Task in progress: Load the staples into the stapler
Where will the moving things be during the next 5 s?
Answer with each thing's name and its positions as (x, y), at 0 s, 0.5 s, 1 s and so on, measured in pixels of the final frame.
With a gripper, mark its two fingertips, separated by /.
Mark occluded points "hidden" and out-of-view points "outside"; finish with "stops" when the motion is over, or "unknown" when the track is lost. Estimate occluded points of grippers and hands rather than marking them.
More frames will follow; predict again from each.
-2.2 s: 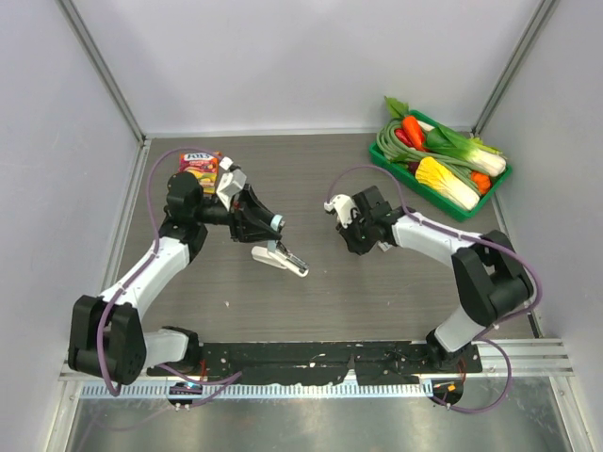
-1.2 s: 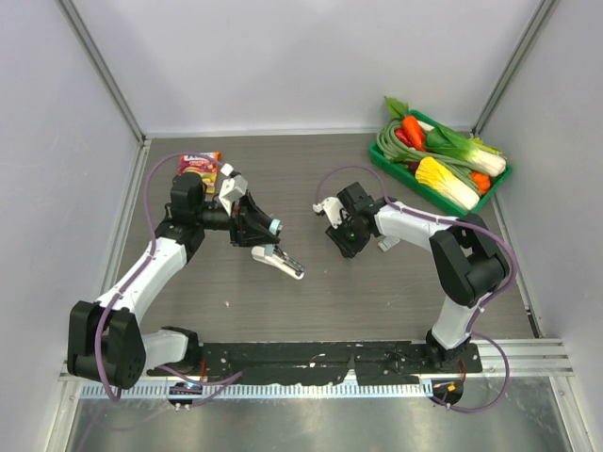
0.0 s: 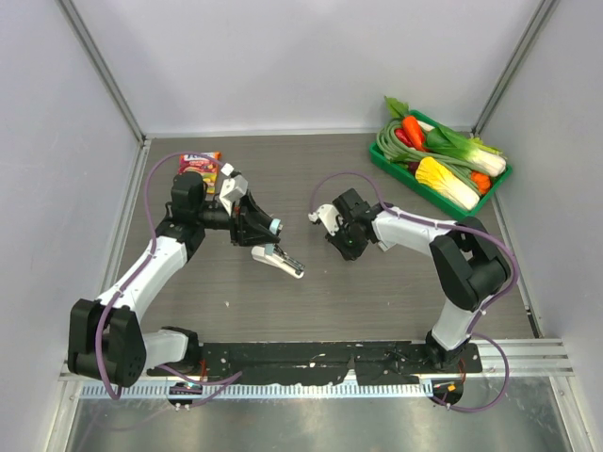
light blue stapler: (283, 251) (286, 249) (292, 247) (295, 244) stops
silver staple strip: hidden hidden hidden hidden (309, 235) (311, 242) (311, 246) (310, 246) (308, 247) stops
robot's left gripper: (280, 229)/(279, 237) (283, 223)/(282, 232) (292, 224)/(291, 232) (296, 220)/(295, 228) stops
robot's right gripper: (348, 257)/(349, 255) (346, 240)/(348, 237) (332, 225)/(334, 222) (310, 227)/(312, 225) (311, 234)/(313, 232) (314, 241)/(316, 239) (314, 245)/(315, 242) (312, 244)/(314, 242) (311, 246)/(312, 243) stops

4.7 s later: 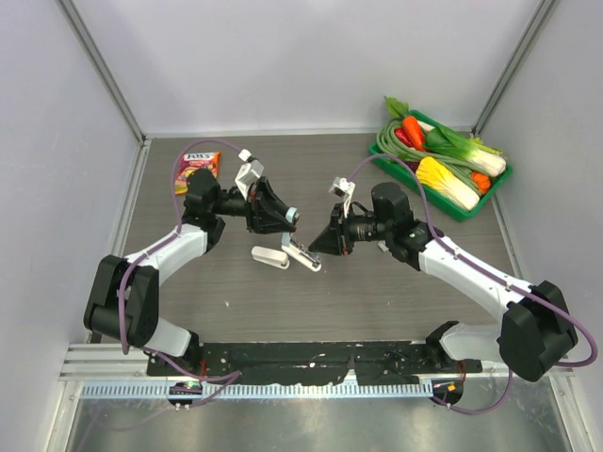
robot's right gripper: (310, 247)/(311, 245) (309, 250)/(311, 248) (310, 249)/(311, 247) (310, 249)/(311, 246) (311, 248)/(312, 246) (311, 248)/(312, 246) (312, 249)/(313, 246) (311, 251)/(312, 248) (310, 254)/(311, 250) (310, 257)/(313, 249) (314, 259)/(318, 246)

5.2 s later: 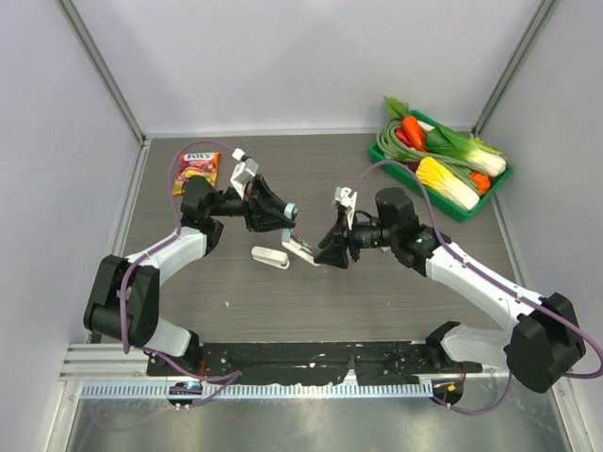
light blue stapler: (297, 239) (296, 234) (296, 233) (297, 234) (301, 239) (308, 244) (306, 245) (306, 239) (308, 230) (307, 224) (312, 227)
silver staple strip: (307, 249) (308, 243) (308, 242) (309, 244) (314, 247) (319, 252) hidden hidden hidden hidden hidden
robot's left gripper: (296, 213)/(295, 221) (291, 208)/(290, 216) (290, 207)/(290, 215) (291, 208)/(291, 216) (297, 218)/(296, 225) (308, 224)/(305, 231) (315, 233)/(312, 239) (318, 238)/(315, 243) (319, 214)/(317, 218) (318, 208)/(320, 214) (321, 216)/(324, 223)
robot's right gripper: (315, 259)/(319, 245) (316, 257)/(321, 242) (315, 259)/(319, 244) (315, 258)/(317, 248) (321, 264)/(323, 255) (326, 267)/(328, 257) (324, 258)/(326, 248) (322, 252)/(326, 236) (348, 240)/(358, 217) (361, 241)/(375, 221) (373, 236)/(388, 218)

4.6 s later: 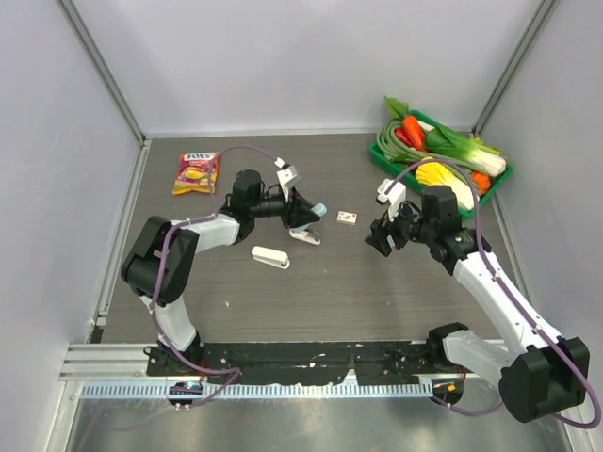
light blue stapler: (306, 224) (315, 228) (322, 232) stops
white stapler: (270, 257) (270, 257) (270, 257) (270, 257) (270, 257) (270, 257) (270, 257) (271, 258) (279, 257) (303, 250) (314, 250)
robot's left gripper: (317, 211)/(320, 217) (321, 220)/(323, 227) (333, 232)/(334, 240) (335, 234)/(335, 242) (332, 229)/(333, 241) (321, 218)/(329, 245) (287, 216)/(285, 249) (281, 247)/(278, 270) (285, 253)/(285, 261) (315, 239)/(315, 248) (322, 237)/(322, 245)
robot's right gripper: (366, 239)/(380, 221) (374, 236)/(389, 218) (373, 237)/(388, 219) (373, 236)/(388, 218) (373, 238)/(387, 220) (373, 239)/(387, 220) (372, 241)/(386, 222) (370, 242)/(384, 223) (367, 247)/(379, 227) (346, 268)/(352, 244) (332, 269)/(336, 244)

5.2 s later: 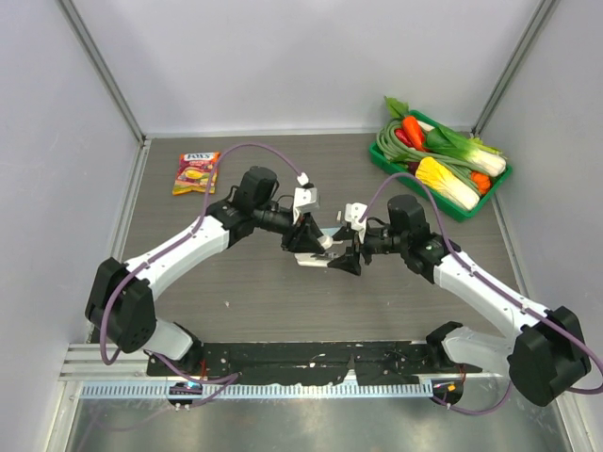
white stapler: (316, 252) (318, 253) (312, 230) (302, 213) (290, 215) (283, 253) (285, 277) (286, 283) stops
robot's left gripper: (325, 242)/(325, 250) (327, 241)/(327, 249) (311, 205)/(311, 211) (291, 183)/(291, 188) (279, 181)/(280, 187) (283, 229)/(281, 235) (289, 253)/(285, 260) stops
robot's right gripper: (328, 264)/(331, 239) (326, 263)/(326, 256) (325, 244)/(326, 238) (321, 229)/(322, 223) (327, 243)/(331, 225) (366, 235)/(374, 221) (382, 240)/(391, 230) (384, 244)/(393, 234) (384, 244)/(392, 235) stops

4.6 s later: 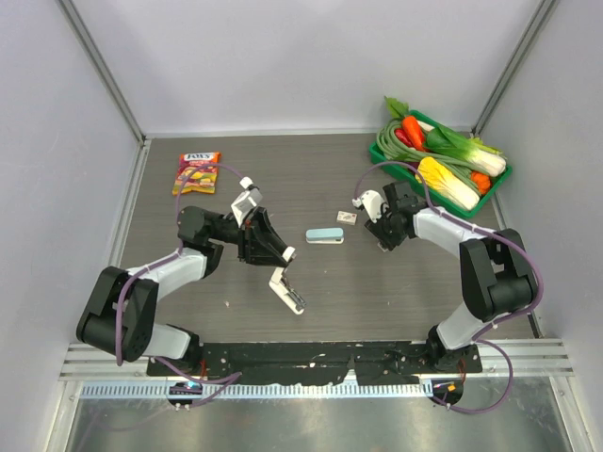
white stapler: (286, 283) (286, 283) (286, 283) (286, 283) (297, 262) (310, 241) (296, 247) (244, 236) (202, 227) stops
silver staple strip: (383, 246) hidden hidden hidden hidden hidden (297, 286) (274, 294) stops
robot's left gripper: (292, 255)/(288, 262) (292, 255)/(288, 262) (292, 255)/(288, 262) (292, 255)/(288, 262) (296, 242)/(294, 249) (308, 209)/(307, 215) (313, 229)/(311, 236) (233, 215)/(235, 224) (184, 207)/(190, 213) stops
robot's right gripper: (384, 245)/(390, 238) (385, 243)/(389, 238) (387, 244)/(390, 240) (386, 237)/(389, 233) (374, 218)/(377, 214) (349, 224)/(351, 221) (341, 238)/(343, 234) (325, 267)/(328, 256) (306, 283)/(304, 273) (280, 284)/(279, 278) (276, 288)/(275, 282)

